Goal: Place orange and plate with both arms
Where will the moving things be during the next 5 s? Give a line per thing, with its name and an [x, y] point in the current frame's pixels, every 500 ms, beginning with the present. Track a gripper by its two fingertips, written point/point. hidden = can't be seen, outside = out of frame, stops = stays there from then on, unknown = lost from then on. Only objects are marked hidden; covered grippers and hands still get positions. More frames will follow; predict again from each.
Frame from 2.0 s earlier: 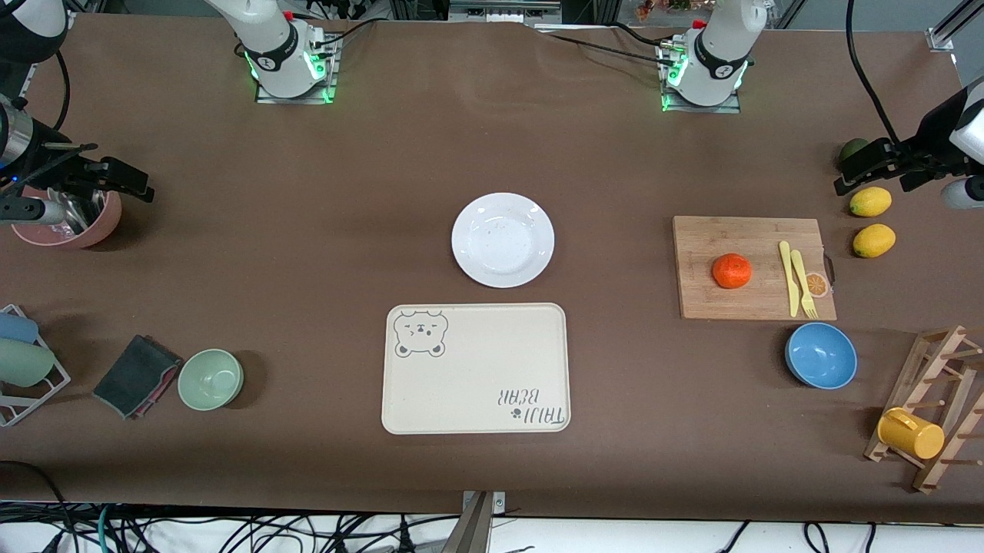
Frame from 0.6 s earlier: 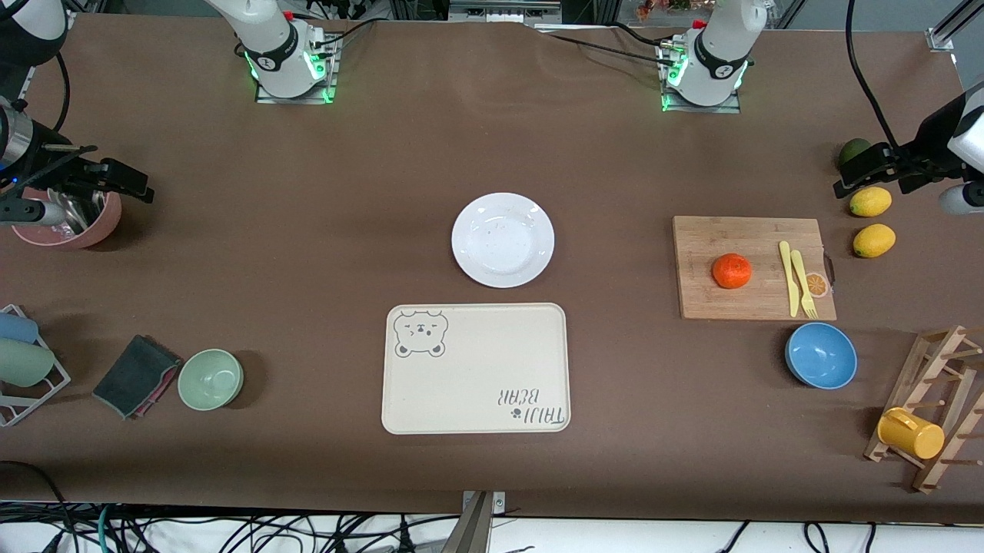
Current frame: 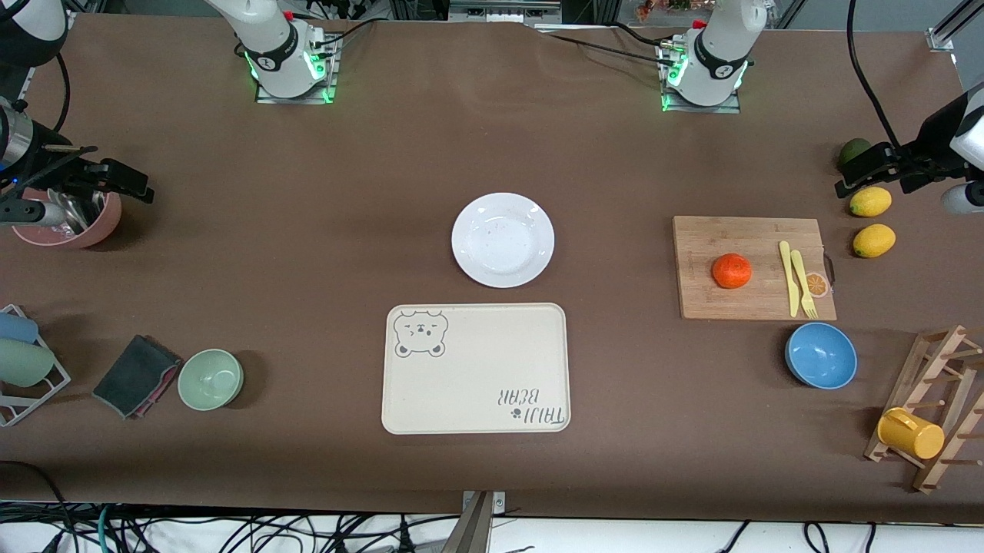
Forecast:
orange: [732, 270] [732, 270] [732, 270] [732, 270] [732, 270] [732, 270] [732, 270] [732, 270] [722, 273] [653, 251] [573, 234]
robot's left gripper: [839, 191]/[899, 187] [836, 192]/[896, 189] [825, 204]/[883, 200] [793, 229]/[845, 225] [763, 251]/[807, 245] [739, 267]/[779, 262] [721, 271]/[759, 267] [717, 269]/[750, 266] [709, 271]/[740, 270] [636, 243]/[668, 249] [554, 223]/[585, 229]

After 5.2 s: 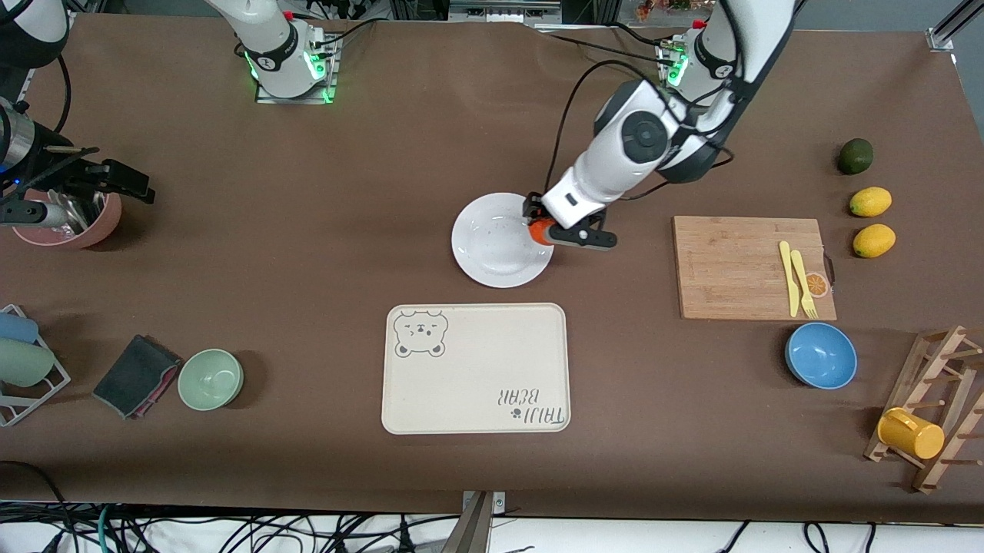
orange: [546, 229] [510, 230] [503, 242] stops
robot's left gripper: [531, 220]/[562, 225] [495, 224]/[525, 227] [490, 236]/[519, 237] [489, 244]/[528, 243] [538, 264]/[579, 258] [655, 250]/[700, 240] [762, 210]/[811, 193] [822, 180]/[876, 167] [828, 167]/[886, 155] [829, 189]/[889, 175] [817, 194]/[875, 182]
robot's right gripper: [95, 196]/[150, 198] [95, 196]/[150, 198] [96, 196]/[150, 198] [107, 190]/[160, 192] [112, 195]/[165, 197] [116, 196]/[169, 197] [141, 193]/[193, 190] [173, 192]/[220, 186] [331, 246]/[360, 242] [415, 263]/[438, 251] [447, 259]/[461, 246]

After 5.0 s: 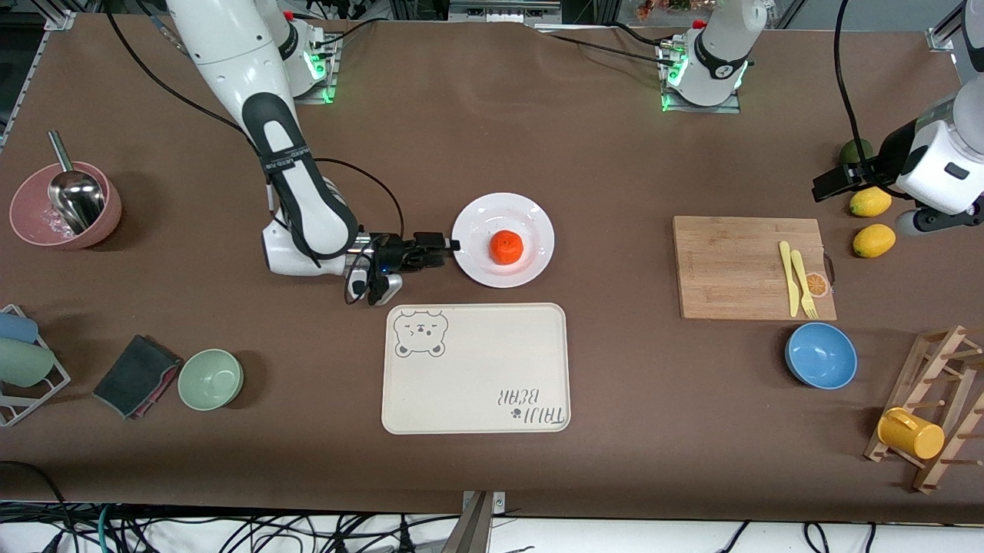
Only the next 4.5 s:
orange: [506, 247] [506, 247] [514, 246] [515, 256] [489, 324] [490, 354] [490, 376] stops
white plate: [503, 240] [503, 240] [511, 239] [512, 247] [486, 312] [488, 341] [489, 363] stops
robot's right gripper: [443, 259]/[458, 245] [460, 256]/[474, 245] [475, 248]/[477, 246] [477, 255]/[478, 254] [445, 312]/[446, 312] [429, 370]/[430, 369] [450, 360]/[452, 360] [428, 362]/[450, 357] [374, 364]/[414, 350] [234, 325]/[286, 315]

